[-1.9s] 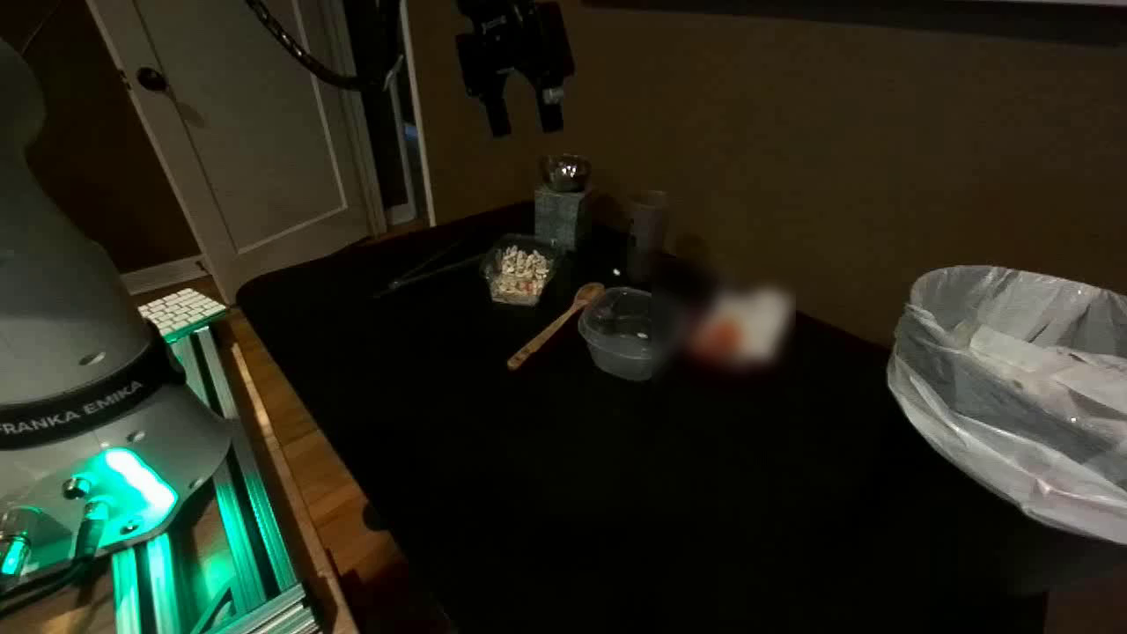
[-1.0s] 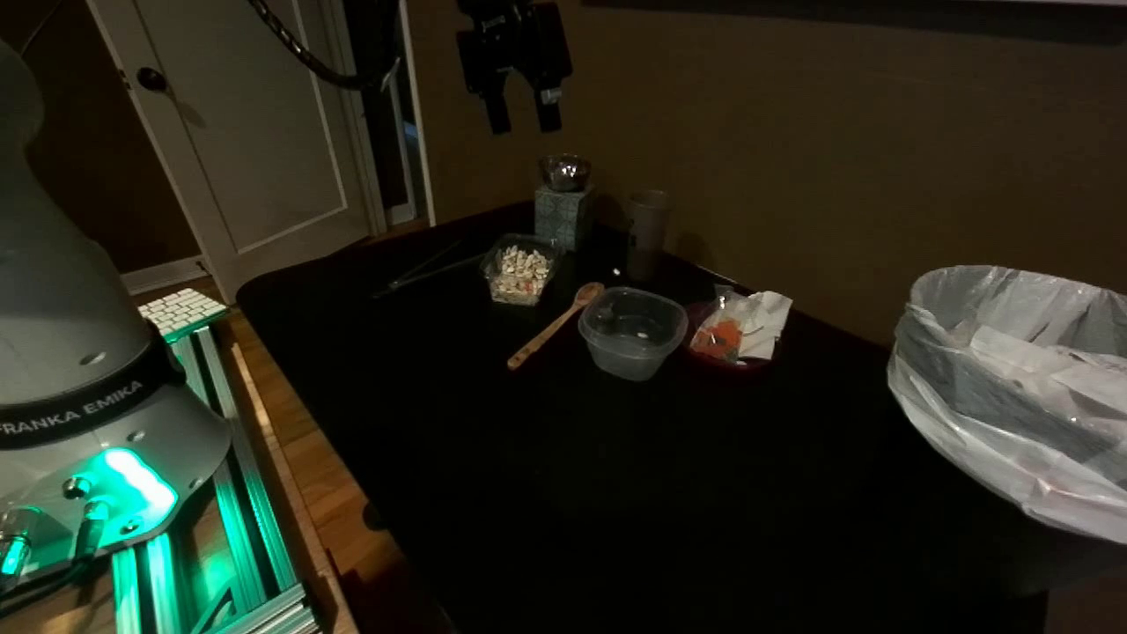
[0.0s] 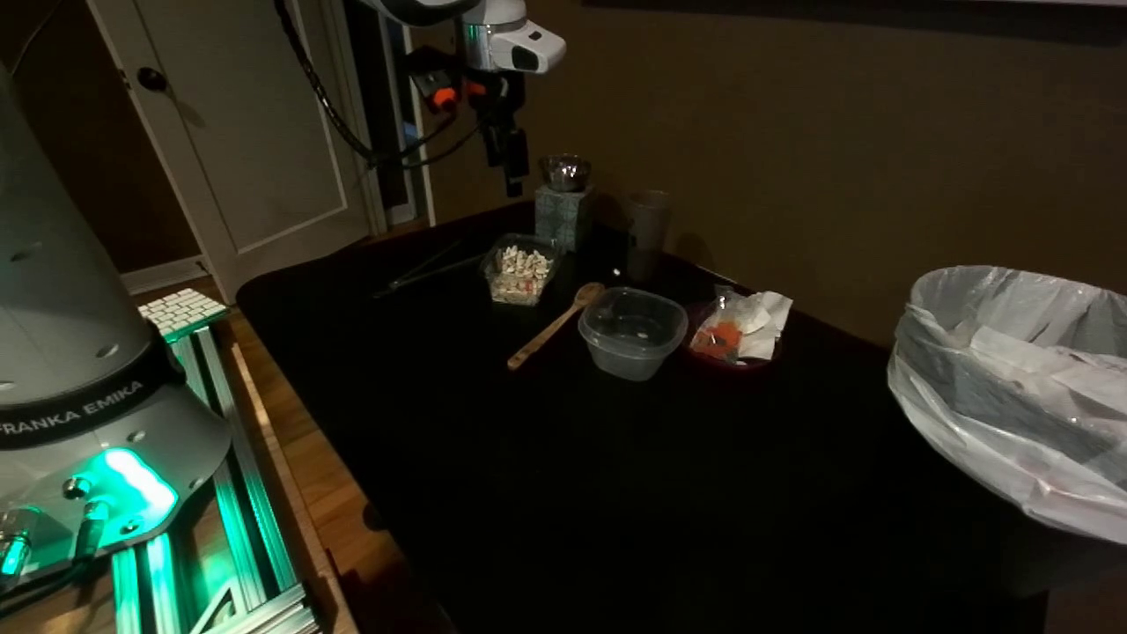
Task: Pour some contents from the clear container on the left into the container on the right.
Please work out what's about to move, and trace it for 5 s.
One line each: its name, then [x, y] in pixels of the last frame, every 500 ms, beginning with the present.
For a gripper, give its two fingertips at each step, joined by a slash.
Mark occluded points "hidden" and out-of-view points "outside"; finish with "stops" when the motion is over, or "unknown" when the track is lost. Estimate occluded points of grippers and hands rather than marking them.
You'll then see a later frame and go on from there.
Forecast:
clear rectangular container of seeds: [523, 269] [523, 269] [523, 269] [523, 269] [523, 269] [523, 269] [524, 268] [530, 253] [536, 239] [544, 233] [558, 254]
gripper: [515, 194]/[496, 167] [520, 226]/[521, 190] [499, 273]/[515, 239] [491, 279]/[505, 246] [497, 291]/[503, 275] [502, 299]/[507, 285] [509, 296]/[509, 296] [509, 270]/[509, 269] [515, 242]/[515, 241] [518, 255]/[518, 254] [532, 291]/[532, 290]

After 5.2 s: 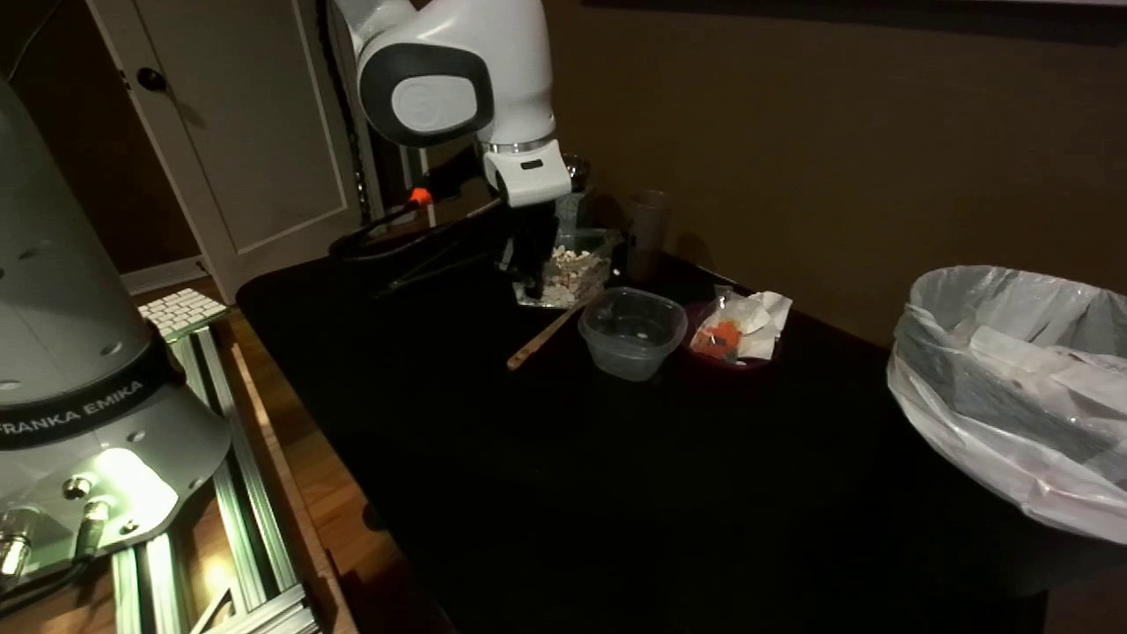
clear rectangular container of seeds: [565, 266] [571, 223] [586, 225] [615, 218] [631, 231] [641, 245] [642, 251] [647, 245] [652, 244] stops
gripper: [534, 294]/[535, 294] [542, 239]/[543, 239] [550, 262]/[551, 262] [595, 232]/[595, 232] [602, 251]/[602, 251] [614, 260]/[614, 260] [622, 260]/[623, 260] [631, 247]/[631, 247] [637, 242]/[637, 243] stops

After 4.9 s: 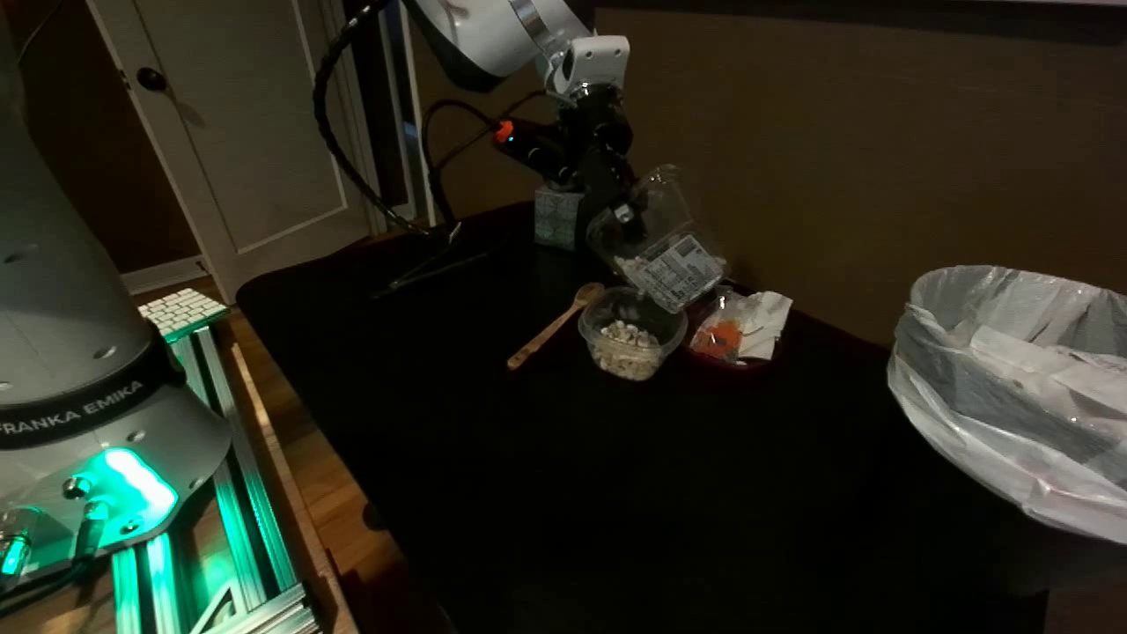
clear rectangular container of seeds: [657, 240] [650, 253] [660, 269] [670, 284] [684, 257] [698, 231] [677, 247] [672, 347] [709, 368] [725, 357] [746, 357]
gripper: [642, 238]/[643, 238] [635, 253]/[636, 253] [633, 282]/[634, 282] [629, 314]/[630, 314] [598, 316]/[598, 315] [623, 267]/[624, 267] [591, 269]/[592, 269] [584, 363]/[584, 363] [630, 381]/[631, 381] [646, 369]/[647, 368] [672, 364]/[673, 364]

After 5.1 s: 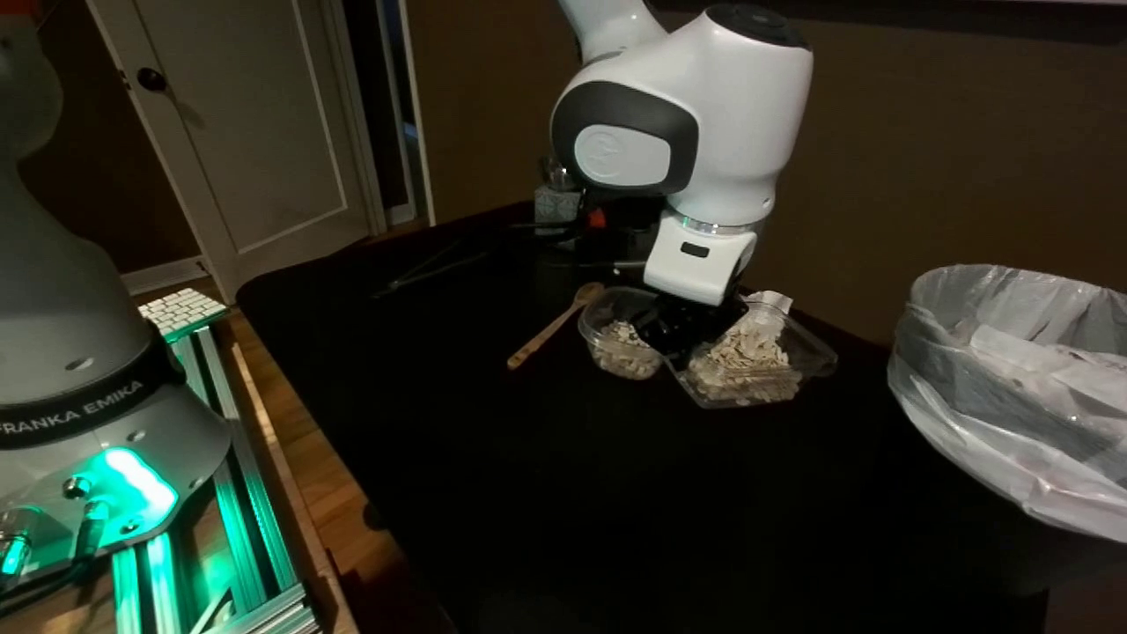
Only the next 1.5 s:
clear rectangular container of seeds: [748, 358] [748, 398] [750, 413] [752, 414]
gripper: [677, 367]/[678, 367] [683, 403]/[684, 403] [669, 408]/[701, 400] unknown

